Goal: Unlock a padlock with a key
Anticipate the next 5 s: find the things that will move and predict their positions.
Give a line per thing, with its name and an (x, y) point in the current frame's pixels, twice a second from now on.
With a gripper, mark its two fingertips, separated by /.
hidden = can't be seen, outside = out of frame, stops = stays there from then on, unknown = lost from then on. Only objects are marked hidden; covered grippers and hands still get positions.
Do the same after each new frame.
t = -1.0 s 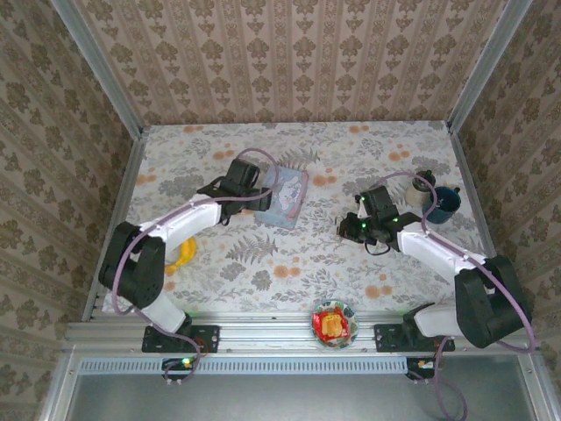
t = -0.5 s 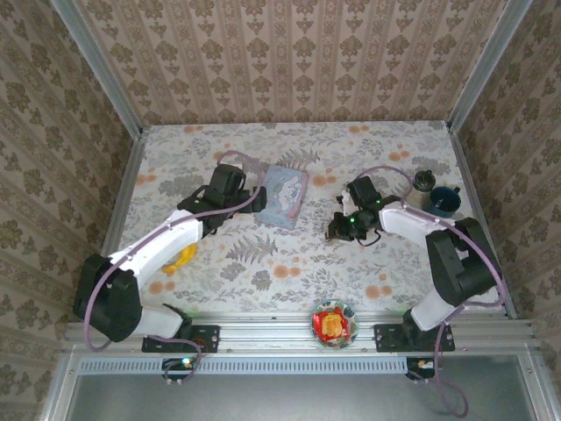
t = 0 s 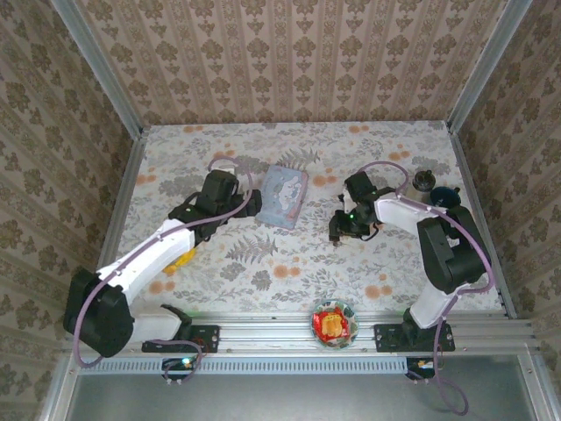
blue cartoon tin box: (281, 196) (281, 196) (281, 196) (282, 198) (287, 202) (291, 205) stops
robot's left gripper: (223, 197)/(255, 194) (217, 204)/(247, 197) (234, 215)/(259, 206) (256, 221)/(276, 212) (262, 208)/(274, 202) (264, 197)/(275, 192) (256, 199)/(270, 192) (201, 200)/(228, 191) (158, 218)/(190, 206) (155, 211)/(187, 204) (170, 201)/(201, 202)
robot's right gripper: (333, 231)/(341, 232) (326, 199)/(349, 200) (298, 160)/(321, 160) (287, 169)/(299, 168) (305, 182)/(313, 182) (312, 202)/(320, 203) (315, 199)/(334, 201) (344, 201)/(376, 204) (374, 212)/(408, 218) (383, 217)/(419, 220) (393, 212)/(428, 218)

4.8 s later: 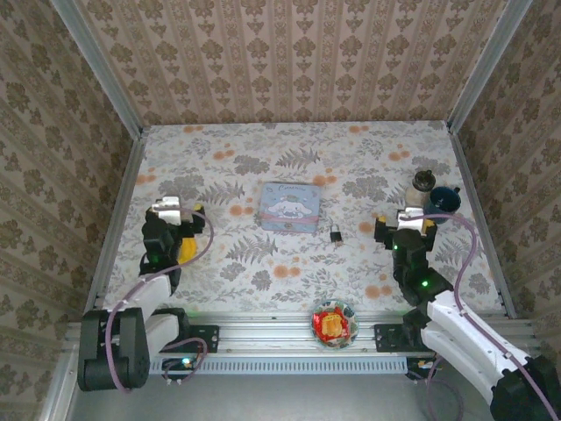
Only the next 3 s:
robot's left gripper: (163, 204)/(196, 202) (179, 203)/(209, 207) (179, 192)/(208, 196) (175, 195)/(205, 197) stops
robot's right gripper: (388, 215)/(424, 220) (397, 210)/(431, 217) (399, 207)/(432, 214) (389, 199)/(420, 204) (381, 186)/(412, 189) (375, 191)/(405, 191) (374, 192)/(404, 192)

